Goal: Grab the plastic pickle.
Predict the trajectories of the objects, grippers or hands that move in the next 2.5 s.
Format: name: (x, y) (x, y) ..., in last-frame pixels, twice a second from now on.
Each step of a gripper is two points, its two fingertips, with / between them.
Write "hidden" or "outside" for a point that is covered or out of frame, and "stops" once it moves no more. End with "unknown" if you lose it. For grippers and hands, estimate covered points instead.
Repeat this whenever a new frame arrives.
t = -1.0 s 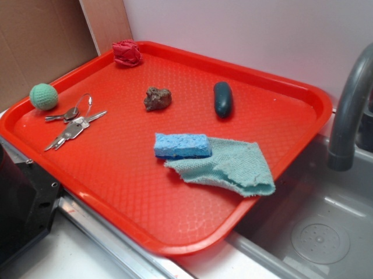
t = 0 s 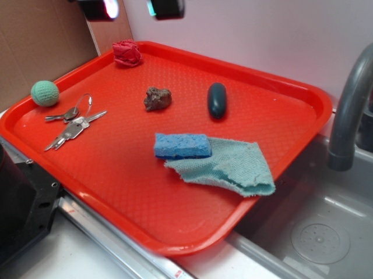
dark green plastic pickle: (217, 101) (216, 101) (220, 100) (198, 73) (176, 46) (155, 19)
robot's right gripper: (119, 22)/(171, 17) (134, 25)/(185, 17) (188, 76)/(235, 70) (204, 100)/(249, 100) (183, 109)/(213, 110) (153, 38)/(182, 41)

